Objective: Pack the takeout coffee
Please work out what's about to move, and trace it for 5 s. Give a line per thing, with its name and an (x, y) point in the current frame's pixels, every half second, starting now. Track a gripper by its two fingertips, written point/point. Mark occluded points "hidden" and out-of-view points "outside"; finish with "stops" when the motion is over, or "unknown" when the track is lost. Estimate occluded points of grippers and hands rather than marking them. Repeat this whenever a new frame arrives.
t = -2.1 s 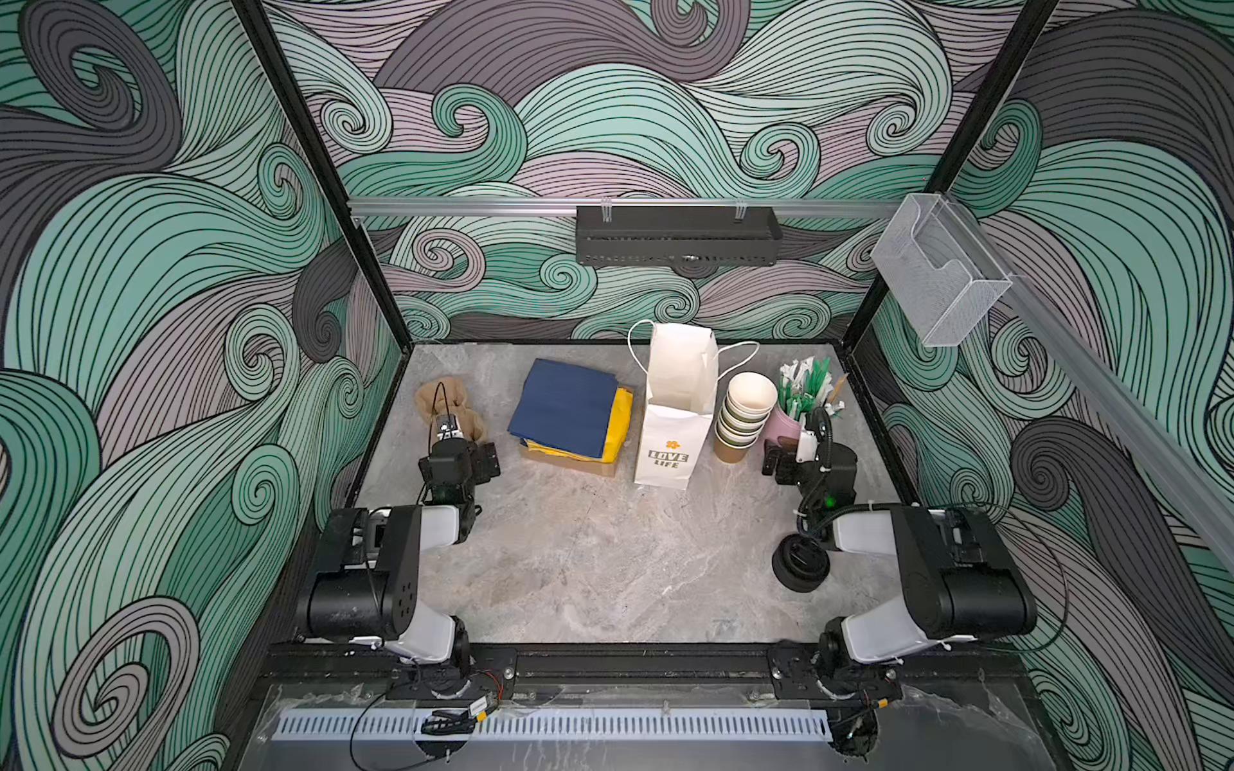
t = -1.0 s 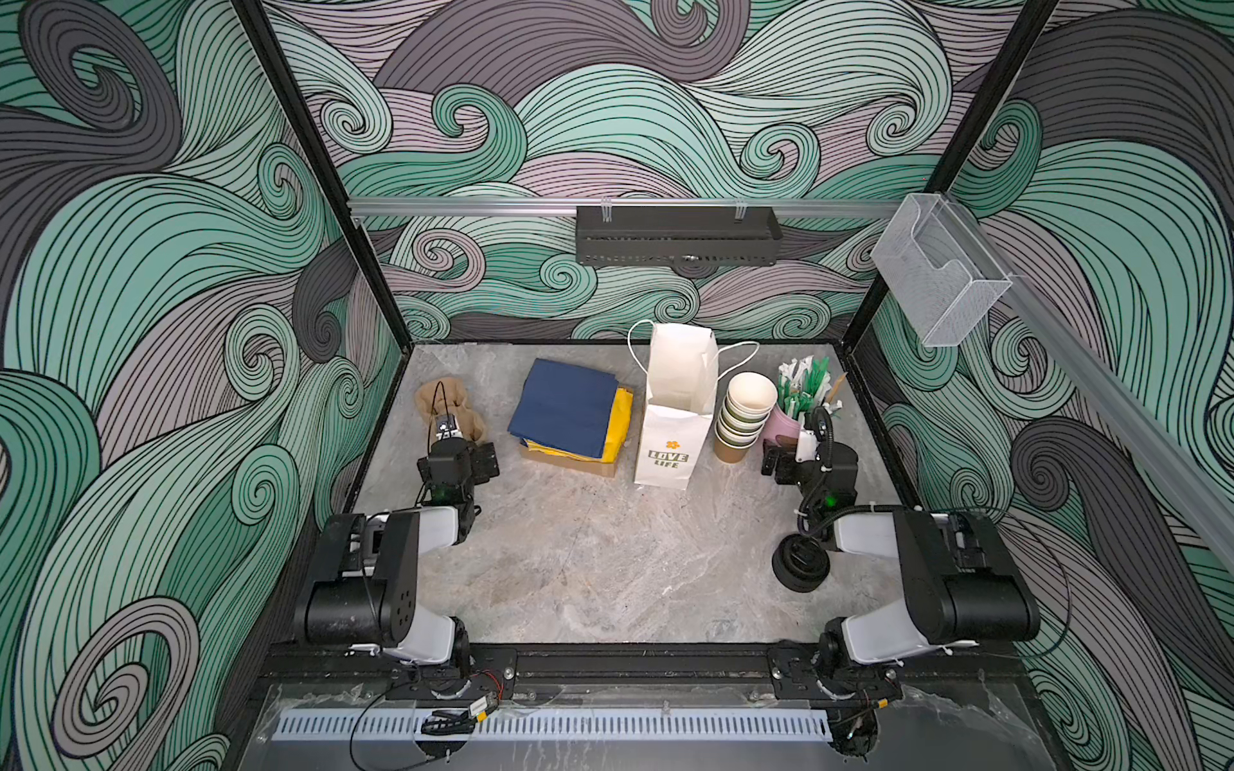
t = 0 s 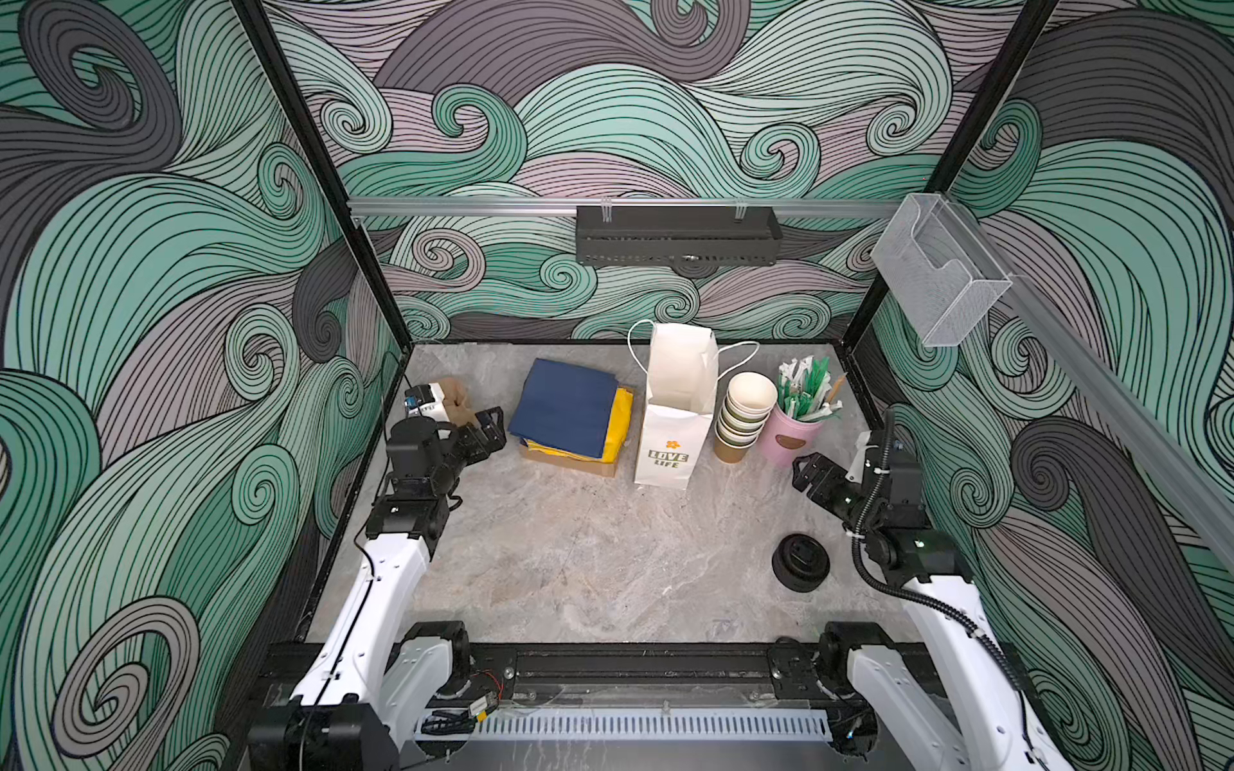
green paper cup: (746, 403) (746, 403) (746, 403) (746, 403) (746, 403) (746, 402) (744, 401) (745, 400) (748, 394) (762, 381) (770, 418)
robot's left gripper: (458, 427)/(500, 410) (533, 445)/(566, 436) (591, 420)/(623, 416) (591, 415)/(624, 409) (581, 425)/(616, 419) (579, 422)/(613, 415) (573, 419)/(608, 412) (573, 419)/(608, 412) (574, 420)/(609, 412) (576, 421)/(611, 413) (566, 421)/(601, 412)
robot's right gripper: (795, 461)/(832, 486) (781, 482)/(814, 508) (785, 457)/(817, 477) (777, 387)/(795, 394) (769, 386)/(784, 389) (767, 391)/(775, 392) (768, 391)/(772, 392) (770, 391)/(772, 392) (773, 386)/(774, 387) (789, 370)/(789, 370) (810, 401)/(812, 401)

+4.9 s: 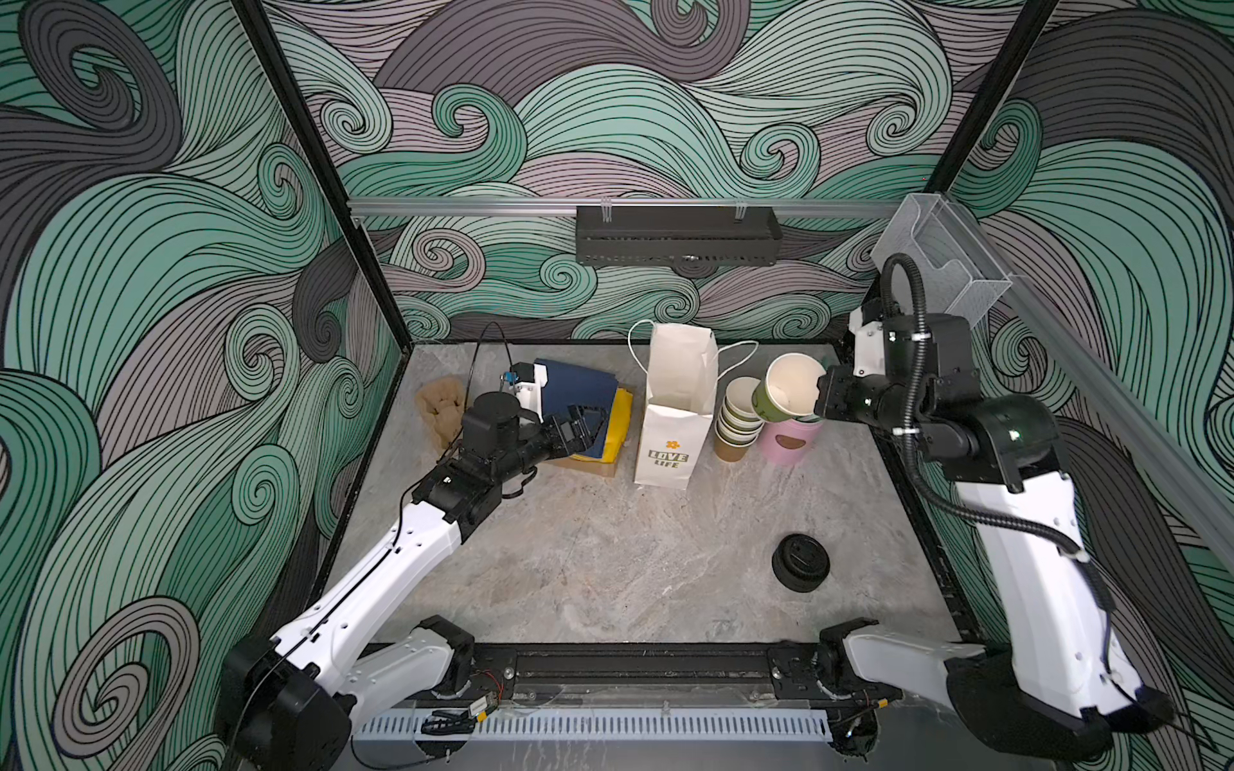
green paper cup: (789, 387) (701, 518) (642, 551) stops
robot's left gripper: (570, 420)/(605, 411) (553, 478)/(587, 463) (532, 525)/(561, 501) (529, 524)/(560, 500) (542, 500)/(574, 482) (548, 485)/(581, 467) stops
robot's right gripper: (820, 382)/(821, 382) (712, 513)/(712, 512) (660, 533)/(661, 533) (650, 531)/(663, 527) (700, 516)/(726, 511) (792, 539)/(835, 554) (781, 543)/(827, 563) (785, 548)/(826, 567) (784, 548)/(823, 566) (789, 547)/(820, 561) (785, 542)/(832, 564)

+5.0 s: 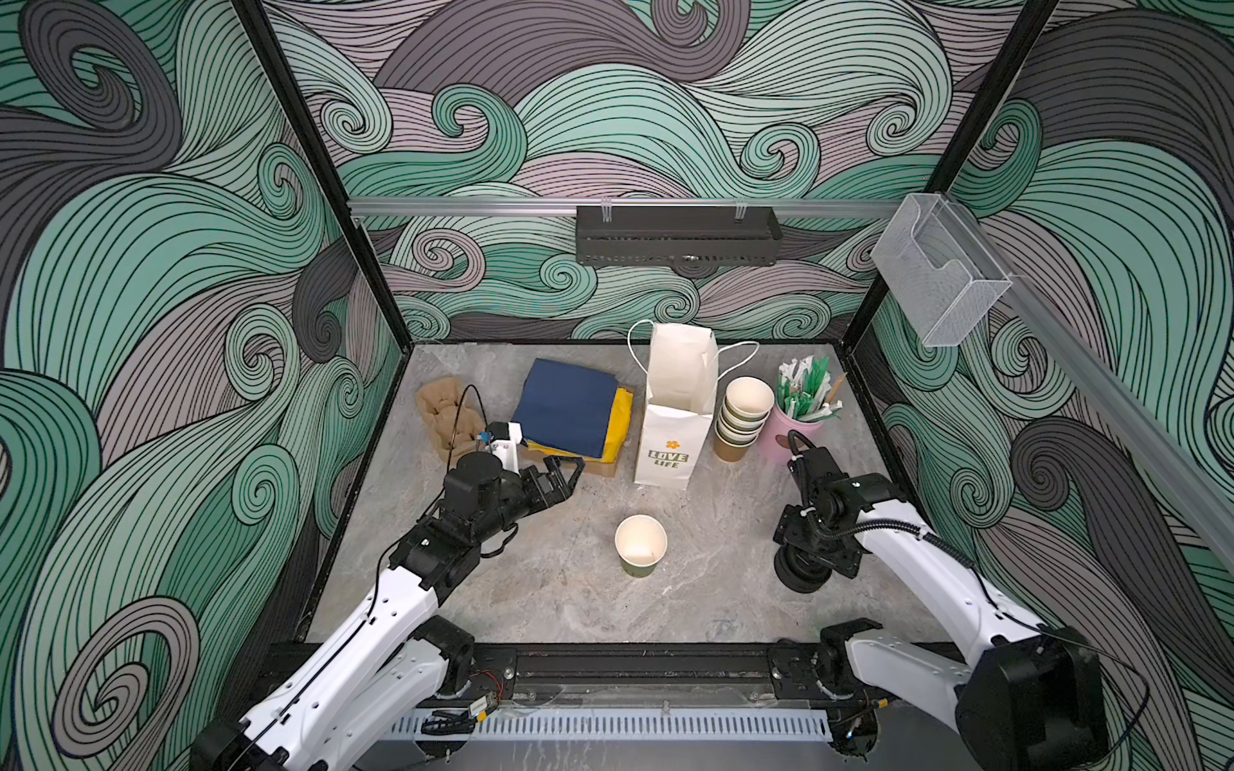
black cup lid: (804, 559) (804, 559) (783, 551) (781, 547) (789, 539) (749, 538) (696, 538) (655, 542) (643, 542) stops
stack of black lids: (802, 565) (802, 565) (780, 557) stops
robot's left gripper: (549, 476)/(582, 462) (548, 477)/(581, 463) (548, 477)/(582, 463) (547, 476)/(581, 463) (547, 476)/(581, 462) (553, 490)/(587, 477) (546, 520)/(578, 501) (540, 520)/(571, 499) stops
robot's right gripper: (785, 542)/(832, 564) (790, 545)/(828, 570) (768, 540)/(803, 559) (763, 537)/(800, 556) (770, 534)/(804, 551) (756, 531)/(792, 539) (683, 545)/(715, 529) (643, 552)/(671, 531) (632, 552)/(660, 529) stops

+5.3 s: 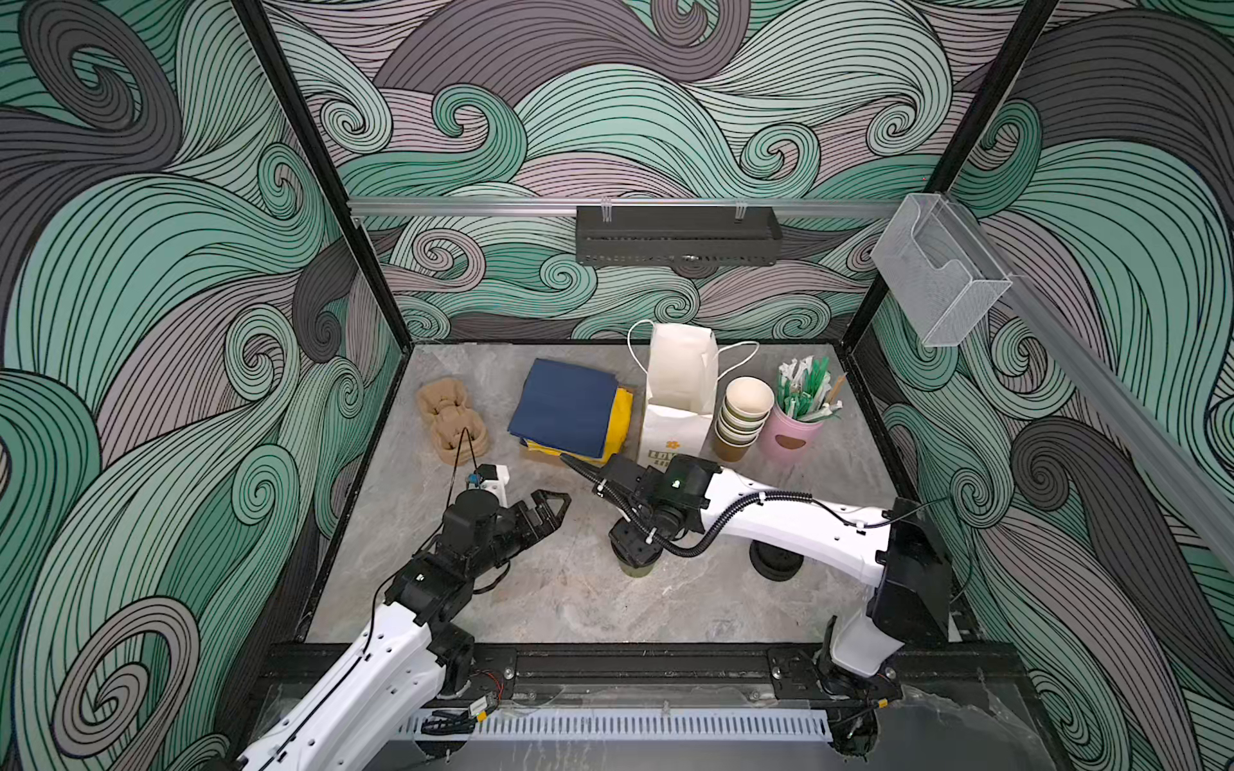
robot's left gripper: (538, 520)/(569, 498) (570, 545)/(592, 529) (594, 545)/(611, 532) (602, 546)/(621, 532) (610, 546)/(625, 536) stops
robot's right gripper: (625, 552)/(651, 529) (626, 555)/(650, 530) (626, 557)/(647, 530) (625, 559)/(644, 530) (623, 562)/(644, 528) (623, 564)/(649, 525) (660, 575)/(684, 568) (652, 568)/(672, 566) (652, 567)/(671, 567) (657, 558)/(673, 557) (666, 539)/(674, 541)

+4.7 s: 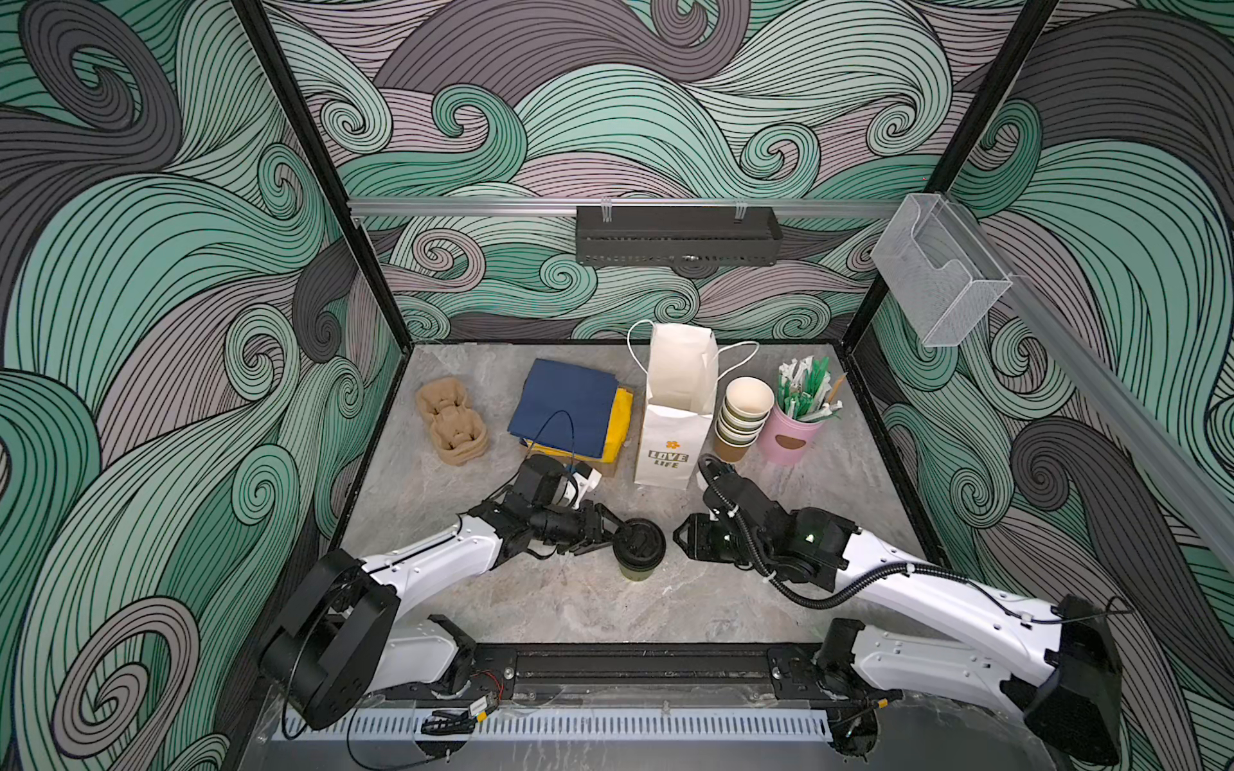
robot's left gripper: (616, 542)/(630, 535) (616, 542)/(630, 536) (617, 542)/(630, 536) (617, 542)/(630, 536) (611, 542)/(633, 533) (598, 538)/(619, 530) (600, 576)/(618, 570) (611, 574)/(627, 568) (615, 572)/(629, 566) stops
robot's right gripper: (673, 538)/(686, 539) (663, 542)/(668, 543) (665, 543)/(666, 544) (660, 535)/(679, 536) (648, 543)/(684, 542) stops

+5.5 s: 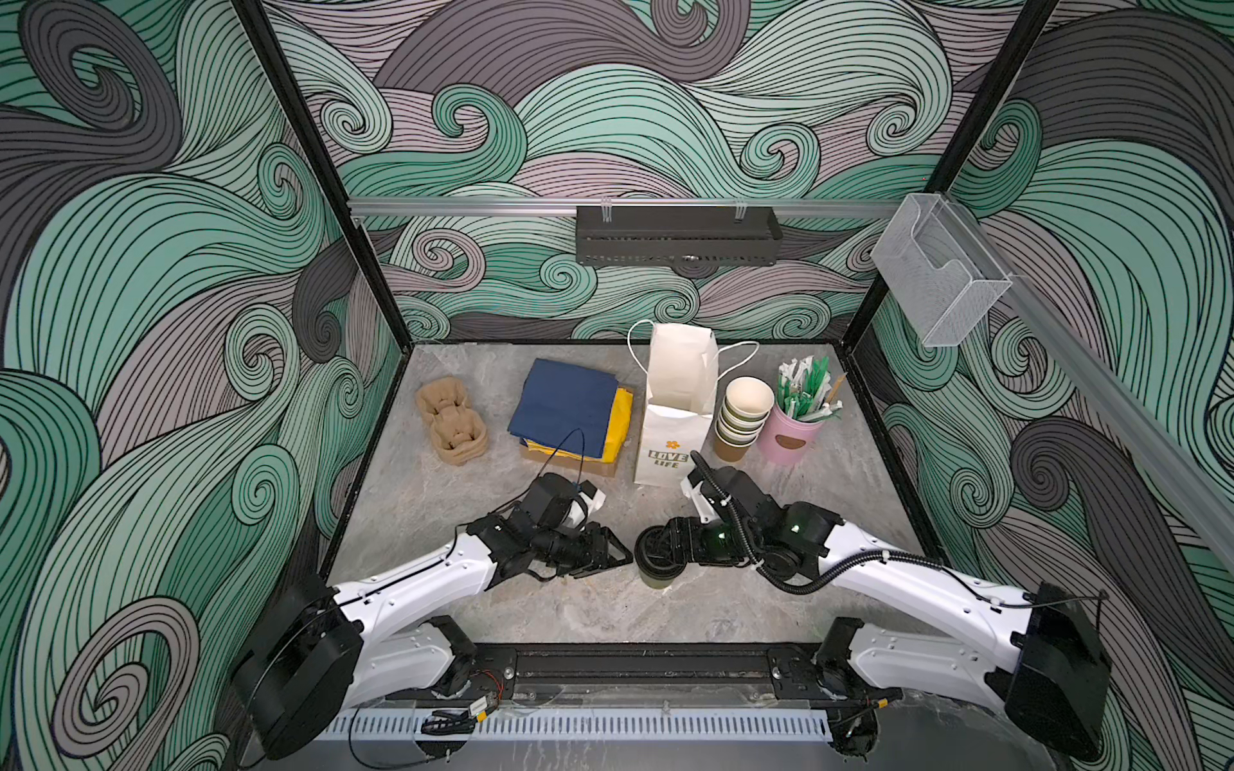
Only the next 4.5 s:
robot's left gripper: (616, 565)/(632, 560) (629, 567)/(643, 562) (629, 569)/(641, 564) (633, 568)/(642, 566) (633, 566)/(644, 563) (633, 553)/(649, 550) stops
robot's right gripper: (653, 548)/(683, 551) (663, 546)/(692, 550) (661, 552)/(689, 556) (662, 553)/(689, 556) (662, 552)/(689, 556) (663, 552)/(691, 556) (698, 546)/(722, 548) (689, 565)/(709, 567) stops

